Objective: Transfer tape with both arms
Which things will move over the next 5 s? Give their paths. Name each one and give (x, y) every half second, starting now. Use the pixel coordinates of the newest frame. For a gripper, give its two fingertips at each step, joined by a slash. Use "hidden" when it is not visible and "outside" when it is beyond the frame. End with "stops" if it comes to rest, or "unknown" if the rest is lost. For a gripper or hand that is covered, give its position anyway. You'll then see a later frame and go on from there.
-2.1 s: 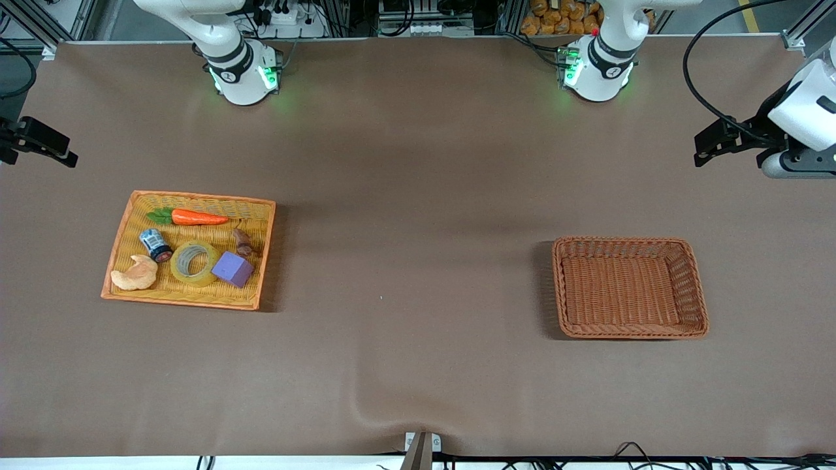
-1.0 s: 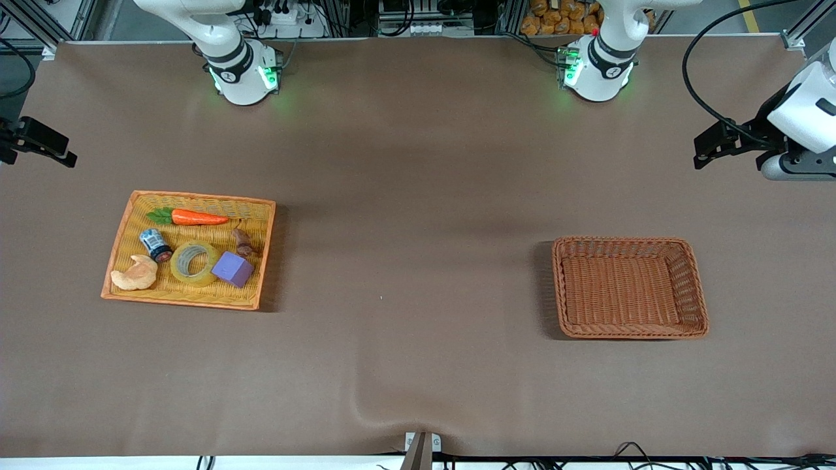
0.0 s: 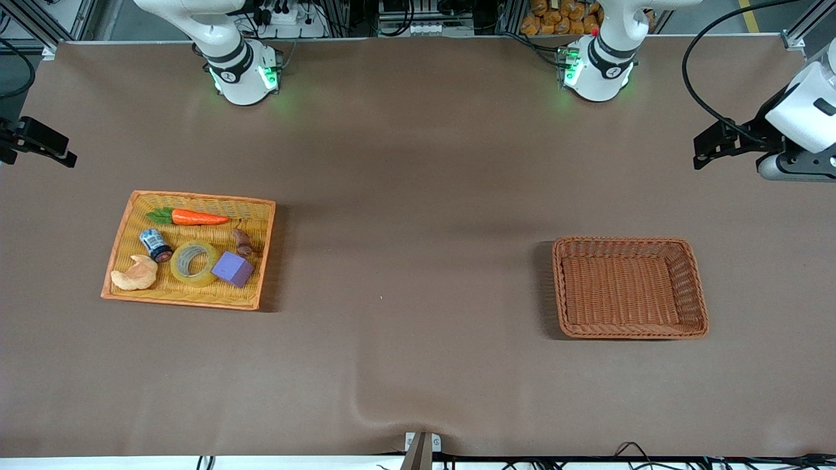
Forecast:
robot's right gripper: (17, 159)/(72, 162) (17, 159)/(73, 162) (18, 160)/(73, 163) (25, 168)/(79, 170) (22, 167)/(77, 170) (18, 167)/(74, 170) (27, 173)/(81, 175) (108, 211)/(158, 207) (163, 243)/(206, 234) (165, 266)/(200, 250) (183, 267)/(212, 245)

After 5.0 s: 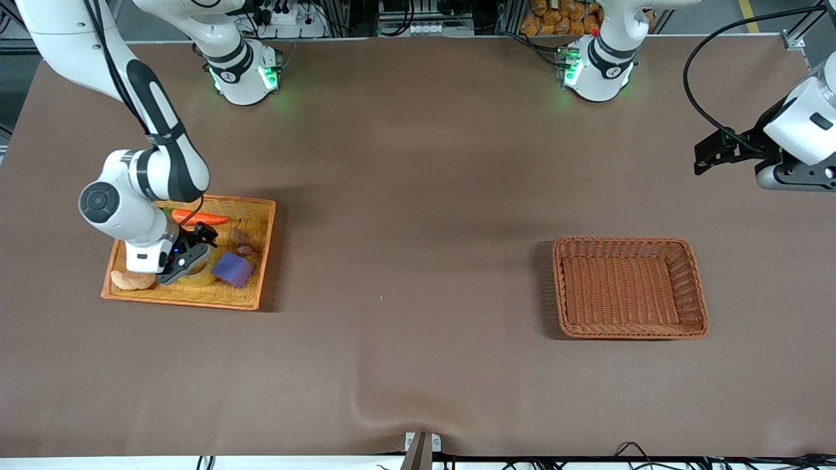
yellow tape roll: (195, 264) (195, 264) (192, 267) (191, 261) (296, 246) (347, 243) (382, 244) (408, 244) stops
robot's left gripper: (698, 171)/(754, 173) (695, 171)/(751, 174) (693, 172)/(748, 175) (692, 172)/(748, 175) (692, 173)/(747, 175) (688, 175)/(743, 178) (672, 185)/(725, 188) (629, 205)/(679, 207) (587, 235)/(632, 236) (535, 249)/(576, 247) (461, 243)/(498, 237)
robot's right gripper: (182, 267)/(211, 245) (195, 262)/(214, 246) (201, 255)/(207, 250) (194, 245)/(202, 238) (312, 226)/(321, 221) (405, 237)/(413, 234) (420, 242)/(428, 241) (411, 249)/(437, 247) (288, 264)/(333, 259) (144, 234)/(195, 231) (32, 222)/(83, 224)

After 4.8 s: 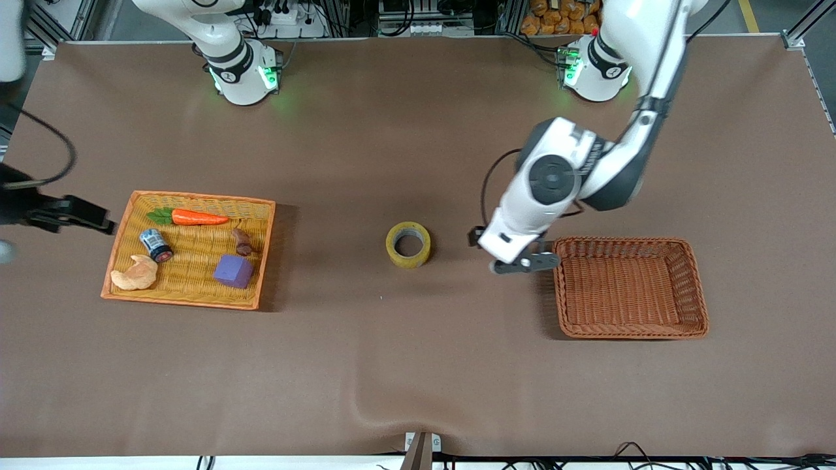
yellow tape roll: (408, 244) (408, 244) (408, 244) (408, 244) (408, 244) (409, 247) (416, 258) (423, 269) (451, 283) (546, 303) (595, 295)
robot's left gripper: (480, 245)/(519, 240) (438, 247)/(473, 239) (413, 243)/(447, 232) (406, 240)/(440, 229) (405, 243)/(439, 234) (401, 239)/(434, 230) (409, 245)/(427, 238) (414, 247)/(421, 244) (469, 282)/(476, 276) (562, 300)/(569, 295) (612, 287)/(619, 282)
robot's right gripper: (62, 228)/(113, 230) (30, 210)/(83, 211) (27, 200)/(80, 203) (29, 201)/(84, 203) (21, 199)/(75, 199) (9, 195)/(62, 192) (16, 196)/(69, 192) stops

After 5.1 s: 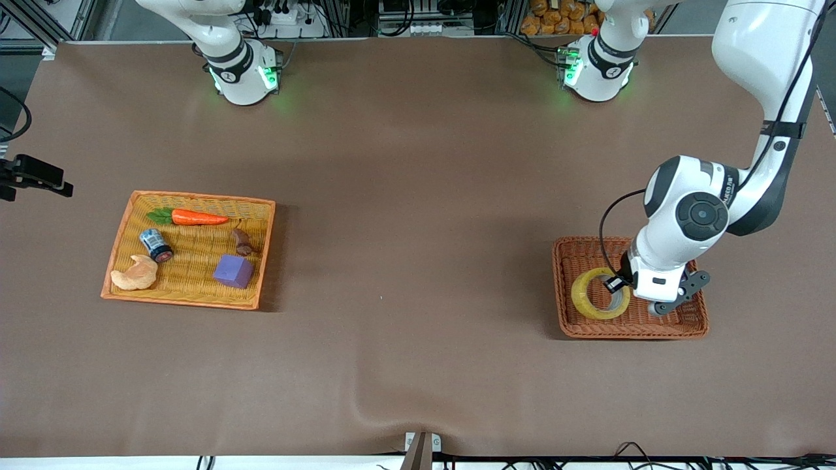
yellow tape roll: (601, 294) (614, 291) (624, 281) stops
robot's left gripper: (615, 286)/(622, 281) (627, 284)/(633, 278) (641, 272)/(647, 267) (644, 271)/(651, 267) (643, 276)/(654, 271) (645, 297)/(679, 281) (631, 298)/(667, 282) (635, 281)/(675, 267) (649, 247)/(693, 234) (669, 210)/(720, 205) (678, 164)/(734, 164)

